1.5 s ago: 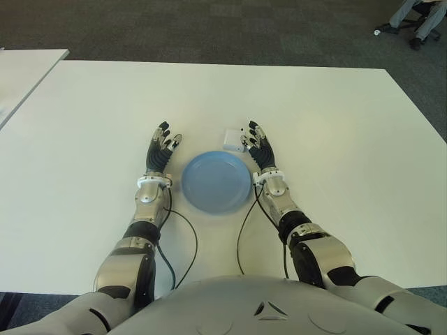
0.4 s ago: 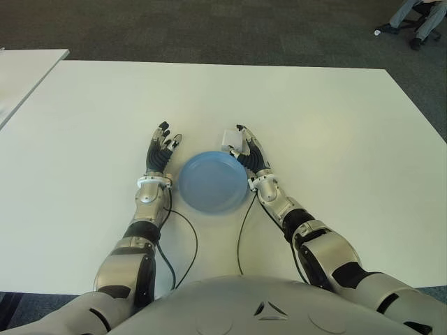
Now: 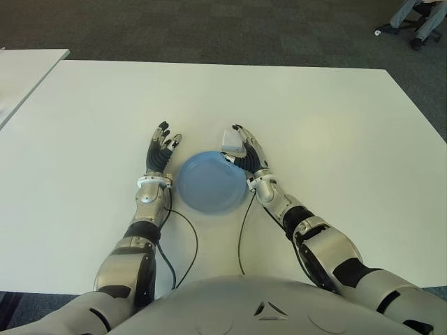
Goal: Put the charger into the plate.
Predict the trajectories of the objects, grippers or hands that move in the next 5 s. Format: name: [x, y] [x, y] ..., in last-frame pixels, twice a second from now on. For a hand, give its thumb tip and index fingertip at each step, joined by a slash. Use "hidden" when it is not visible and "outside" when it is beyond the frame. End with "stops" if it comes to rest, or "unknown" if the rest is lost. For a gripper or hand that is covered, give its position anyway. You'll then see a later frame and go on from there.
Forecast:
blue plate: [212, 182] [217, 180] [223, 178] [229, 177] stops
right robot hand: [222, 154]/[233, 126] [231, 140]/[240, 107] [241, 126]/[247, 89] [250, 112]/[254, 70] [256, 116]/[254, 77] [258, 116]/[254, 77] [270, 128]/[258, 92] [277, 136]/[255, 102] [274, 140]/[249, 110] [267, 146]/[239, 120] [260, 148]/[231, 124]

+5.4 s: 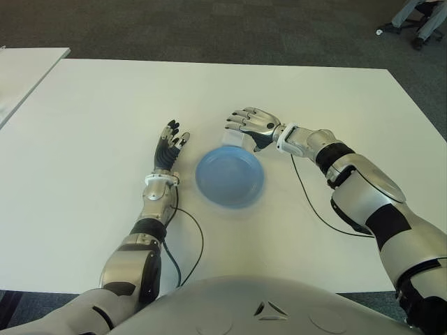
white charger: [233, 137] [233, 137] [233, 137] [233, 137] [233, 137] [234, 138] [236, 139] [237, 139] [238, 140] [246, 142] [260, 146]
right robot hand: [254, 151]/[225, 128] [254, 152]/[224, 129] [255, 153]/[223, 131] [258, 154]/[227, 134] [259, 154]/[231, 137] [259, 154]/[234, 139] [261, 155]/[237, 140] [261, 155]/[237, 140] [263, 155]/[239, 141] [273, 157]/[247, 143] [290, 162]/[262, 147]

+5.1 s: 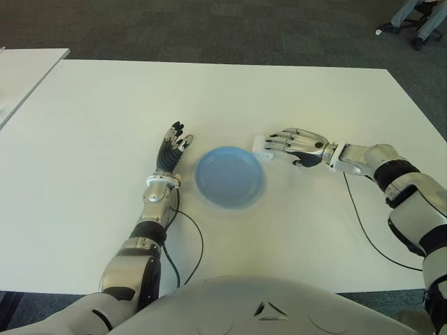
white charger: [263, 147] [275, 156] [278, 162] [279, 166] stops
right robot hand: [293, 163]/[265, 147] [309, 174]/[277, 157] [313, 183]/[281, 164] [309, 186]/[279, 161] [298, 184]/[273, 152] [287, 182]/[267, 144] [273, 168]/[263, 126] [268, 163]/[262, 120] [265, 159]/[266, 118] [262, 161]/[269, 123] [263, 167]/[271, 133]

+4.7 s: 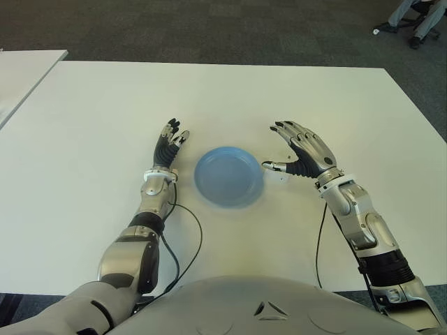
right robot hand: [262, 164]/[270, 128] [264, 169]/[272, 136] [267, 175]/[275, 144] [270, 180]/[275, 149] [269, 177]/[273, 147] [267, 174]/[271, 146] [267, 174]/[271, 145] [267, 175]/[271, 145] [269, 175]/[272, 146] [269, 177]/[272, 147] [271, 180]/[273, 149]

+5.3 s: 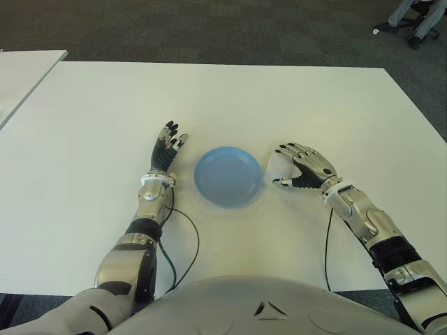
white charger: [279, 169] [279, 169] [279, 168] [279, 166] [278, 163] [278, 161] [278, 159] stops
right robot hand: [272, 181]/[275, 151] [274, 185]/[276, 154] [274, 184]/[276, 153] [273, 182]/[276, 151] [272, 179]/[276, 149] [269, 176]/[273, 146] [266, 174]/[270, 145] [264, 172]/[268, 143] stops

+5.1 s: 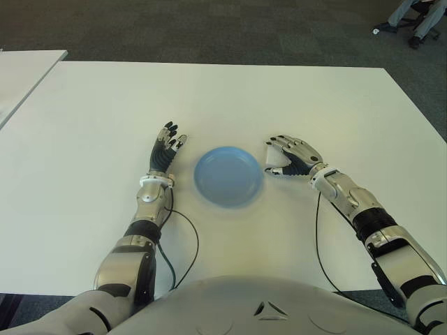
white charger: [278, 157] [278, 157] [278, 158] [278, 158] [278, 158] [278, 158] [278, 159] [278, 159] [278, 159] [280, 154] [283, 147]
right robot hand: [265, 170]/[266, 143] [265, 169]/[266, 143] [266, 168]/[267, 142] [267, 168]/[268, 143] [268, 169]/[269, 143] [270, 171]/[270, 144] [270, 172]/[270, 145] [270, 173]/[271, 145] [271, 174]/[273, 146] [275, 169]/[280, 141] [278, 161]/[284, 133]

